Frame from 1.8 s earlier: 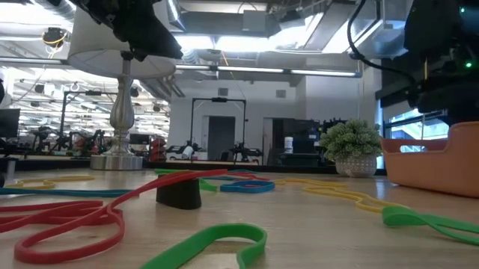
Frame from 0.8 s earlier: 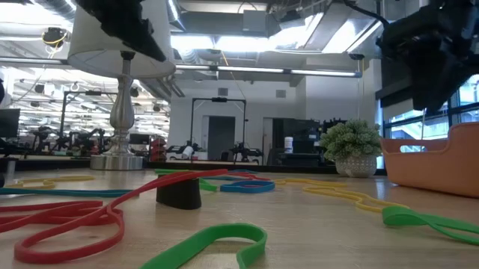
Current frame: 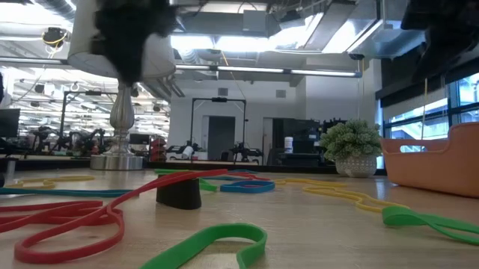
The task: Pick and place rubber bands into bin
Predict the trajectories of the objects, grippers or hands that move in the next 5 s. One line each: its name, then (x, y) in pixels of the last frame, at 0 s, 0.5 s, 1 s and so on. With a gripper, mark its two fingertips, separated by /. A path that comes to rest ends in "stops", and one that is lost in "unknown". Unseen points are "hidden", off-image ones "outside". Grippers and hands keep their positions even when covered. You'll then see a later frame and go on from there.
green rubber band: hidden hidden hidden hidden (124, 90) hidden (320, 30) (318, 29) (315, 27) (317, 30) (368, 78)
robot's left gripper: (127, 89)/(132, 85) (7, 122)/(23, 125) outside outside (74, 107)/(74, 107) (222, 18)/(222, 18) (307, 11)/(307, 11) (321, 6)/(321, 5) (320, 8)/(320, 7) (315, 9)/(321, 0) (250, 13)/(256, 6)
robot's right gripper: (416, 78)/(416, 80) (426, 76)/(426, 77) (429, 76)/(428, 76) (429, 75)/(428, 76) (428, 75)/(427, 76) (412, 58)/(411, 60) (353, 7)/(345, 21) outside/(316, 19) (312, 23)/(311, 24) (317, 28)/(317, 29) (360, 70)/(360, 71)

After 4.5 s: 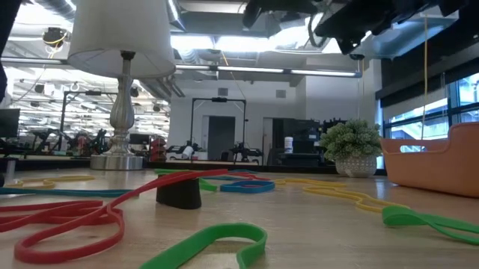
green rubber band: (317, 30) (368, 78) (420, 124) hidden hidden hidden hidden hidden hidden hidden hidden
robot's left gripper: (315, 9)/(321, 0) (250, 13)/(256, 6) (216, 42)/(221, 39) (211, 54)/(215, 53) (205, 68)/(209, 67) (206, 68)/(210, 66) (218, 62)/(222, 58) (233, 68)/(240, 64) (249, 96)/(259, 92) (242, 127)/(249, 127) (235, 155)/(241, 156)
robot's right gripper: (317, 28)/(317, 29) (360, 70)/(360, 71) (414, 115)/(414, 116) (430, 144)/(431, 144) (441, 183)/(444, 182) (437, 162)/(449, 161) (410, 86)/(411, 95) (417, 53)/(411, 64) (407, 68)/(404, 79) (376, 67)/(379, 78) (365, 63)/(370, 74)

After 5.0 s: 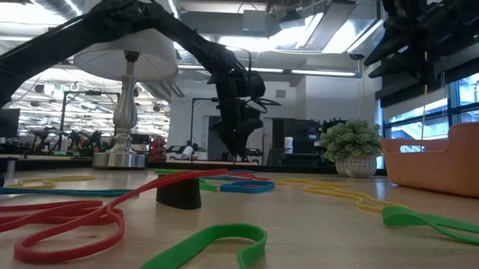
robot's left gripper: (235, 155)/(241, 156) (238, 152)/(247, 153) (241, 160)/(251, 161) (238, 161)/(249, 162) (230, 169)/(241, 169) (231, 171)/(239, 170) (234, 171)/(234, 171) (248, 141)/(248, 141) (246, 143)/(249, 143) (226, 156)/(236, 157) (225, 176)/(229, 176)
robot's right gripper: (365, 63)/(370, 74) (366, 64)/(370, 75) (371, 60)/(374, 72) (389, 69)/(389, 80) (401, 68)/(400, 80) stops

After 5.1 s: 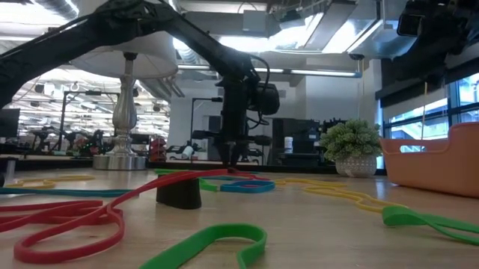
red rubber band: (242, 174) (247, 163) (283, 126) (337, 79) (338, 71) (340, 68) (348, 73) (398, 88) (446, 111) hidden hidden
robot's left gripper: (226, 176)/(227, 177) (239, 156)/(239, 156) (279, 104)/(279, 104) (336, 58)/(336, 58) (345, 47)/(345, 47) (348, 45)/(348, 45) (349, 45)/(349, 44) (341, 55)/(350, 46) (337, 59)/(343, 53) (324, 69)/(324, 69) (253, 61)/(253, 61)
robot's right gripper: (402, 66)/(399, 77) (402, 66)/(400, 77) (401, 66)/(398, 78) (386, 50)/(381, 61) (353, 52)/(348, 64) (328, 55)/(326, 72) (330, 66)/(330, 67) (377, 87)/(377, 88) (443, 119)/(443, 119) (455, 169)/(455, 169) (436, 158)/(442, 161)

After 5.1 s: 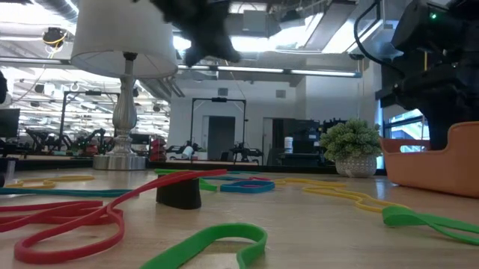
yellow rubber band: (356, 199) (356, 199) (356, 199) (356, 199) (356, 199) (357, 191) (352, 150) (347, 109) hidden hidden hidden
robot's left gripper: (237, 60)/(237, 60) (210, 47)/(210, 47) (209, 44)/(209, 44) (190, 33)/(190, 33) (159, 39)/(159, 39) (144, 49)/(144, 49) (169, 66)/(169, 66) (153, 58)/(153, 58) (143, 52)/(143, 52) (148, 56)/(148, 56) (149, 59)/(149, 59)
robot's right gripper: (436, 158)/(445, 162) (441, 126)/(456, 132) (346, 34)/(343, 48) (316, 99)/(315, 106) (313, 177)/(335, 179) (312, 207)/(350, 207) (340, 192)/(341, 192) (343, 83)/(344, 83) (425, 82)/(425, 82) outside (466, 118)/(466, 118)

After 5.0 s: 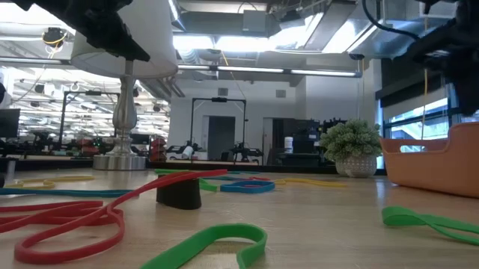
robot's left gripper: (149, 59)/(149, 59) (149, 59)/(149, 59) (149, 58)/(149, 58) (145, 52)/(145, 52) (141, 48)/(141, 48) (135, 42)/(135, 42) (132, 39)/(132, 39) (133, 41)/(132, 41) (135, 44)/(135, 44) (140, 47)/(139, 47) (140, 47)/(139, 46)
robot's right gripper: (472, 116)/(472, 116) (463, 166)/(463, 166) (432, 137)/(457, 142) (430, 31)/(442, 41) outside outside outside outside (474, 81)/(474, 81) (457, 157)/(459, 157) (469, 163)/outside

